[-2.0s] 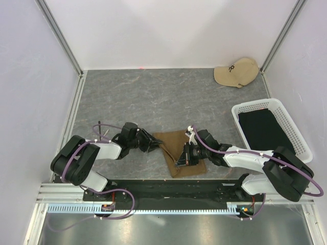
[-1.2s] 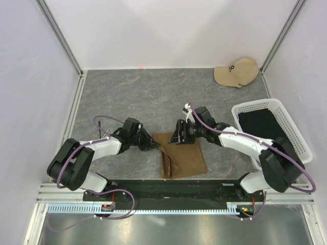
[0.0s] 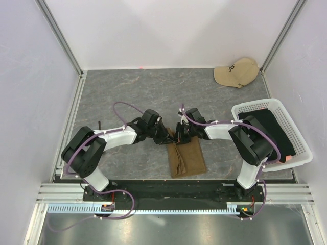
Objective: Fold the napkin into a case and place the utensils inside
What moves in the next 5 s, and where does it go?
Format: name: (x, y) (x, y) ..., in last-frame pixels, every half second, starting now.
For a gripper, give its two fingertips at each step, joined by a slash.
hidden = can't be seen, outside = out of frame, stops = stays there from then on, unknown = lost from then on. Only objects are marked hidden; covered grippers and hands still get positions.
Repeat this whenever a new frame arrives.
robot's left gripper: (175, 141)/(175, 141) (176, 142)/(176, 142) (180, 144)/(180, 144) (181, 143)/(181, 143) (182, 142)/(182, 142) (182, 142)/(182, 142) (181, 142)/(185, 140) (176, 142)/(177, 142) (176, 153)/(176, 153) (177, 154)/(177, 154) (179, 157)/(179, 157)
robot's right gripper: (171, 144)/(171, 144) (180, 145)/(180, 145) (181, 144)/(181, 144) (186, 146)/(186, 146) (189, 146)/(189, 146) (185, 154)/(185, 154) (183, 157)/(183, 157) (183, 154)/(183, 154) (177, 144)/(177, 144) (177, 137)/(177, 137) (183, 134)/(183, 134)

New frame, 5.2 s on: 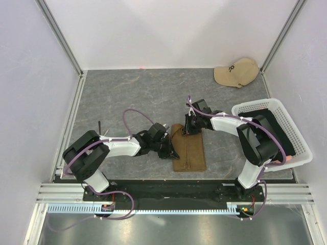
robot's left gripper: (179, 157)/(179, 157) (179, 159)/(179, 159) (179, 159)/(179, 159) (178, 118)/(178, 118) (178, 123)/(178, 123) (182, 122)/(182, 122) (186, 125)/(186, 125) (187, 124)/(187, 124) (172, 120)/(172, 120) (172, 126)/(172, 126) (178, 129)/(178, 129)
robot's right gripper: (183, 135)/(183, 135) (180, 134)/(180, 134) (185, 130)/(185, 130) (187, 129)/(187, 129) (190, 127)/(190, 127) (193, 124)/(193, 124) (200, 127)/(200, 127) (197, 130)/(197, 130) (185, 131)/(185, 131) stops

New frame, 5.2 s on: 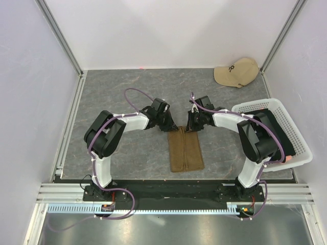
brown cloth napkin: (185, 149) (185, 149) (185, 148) (185, 148) (184, 148) (182, 148) (180, 147) (179, 148) (178, 149) (178, 151) (180, 153)
robot's left gripper: (178, 129)/(178, 129) (178, 139)/(178, 139) (176, 162)/(176, 162) (177, 166)/(177, 166) (175, 157)/(186, 160) (186, 160)/(197, 166) (188, 162)/(195, 166) (189, 165)/(194, 168) (187, 166)/(187, 166) (187, 166)/(187, 166) (188, 165)/(191, 166)
robot's right gripper: (186, 131)/(186, 131) (185, 138)/(187, 138) (197, 142)/(203, 142) (198, 158)/(205, 159) (191, 161)/(195, 162) (208, 149)/(219, 154) (209, 150)/(220, 154) (207, 149)/(218, 153) (197, 149)/(209, 153) (190, 149)/(198, 153) (192, 151)/(192, 151)

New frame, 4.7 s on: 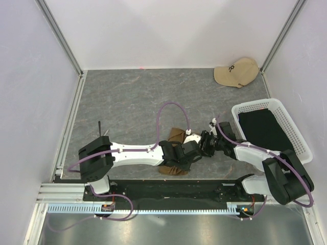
robot's left gripper: (188, 166)/(188, 166) (185, 152)/(185, 152) (178, 145)/(178, 145) (182, 144)/(182, 144) (179, 142)/(179, 142) (174, 145)/(174, 145) (180, 150)/(180, 150) (180, 152)/(180, 152) (176, 151)/(176, 151) (180, 154)/(180, 154) (175, 154)/(175, 154)
robot's right gripper: (189, 150)/(194, 153) (192, 151)/(192, 151) (190, 149)/(190, 149) (182, 146)/(182, 146) stops

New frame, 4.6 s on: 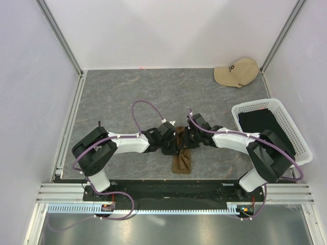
robot's left gripper: (180, 154)/(180, 154) (175, 154)/(175, 154) (177, 155)/(177, 155) (172, 155)/(175, 155) (169, 157)/(179, 156) (168, 156)/(179, 156) (169, 156)/(179, 154) (171, 157)/(180, 155) stops
robot's right gripper: (181, 147)/(181, 147) (180, 148)/(180, 148) (178, 148)/(180, 148) (174, 148)/(180, 148) (173, 146)/(179, 148) (172, 146)/(178, 148) (172, 146)/(178, 148) (172, 145)/(178, 147) (176, 143)/(184, 145) (181, 138)/(189, 139) (183, 136)/(187, 136)

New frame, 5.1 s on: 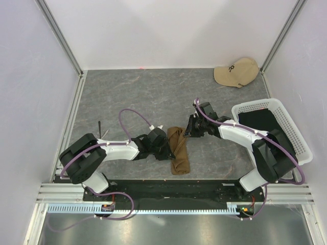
robot's left gripper: (174, 157)/(174, 157) (173, 146)/(174, 146) (178, 131)/(178, 131) (177, 131)/(177, 131) (179, 131)/(179, 131) (177, 132)/(177, 132) (179, 131)/(179, 131) (184, 130)/(184, 130) (178, 131)/(178, 131) (169, 128)/(176, 127) (170, 126)/(174, 127)

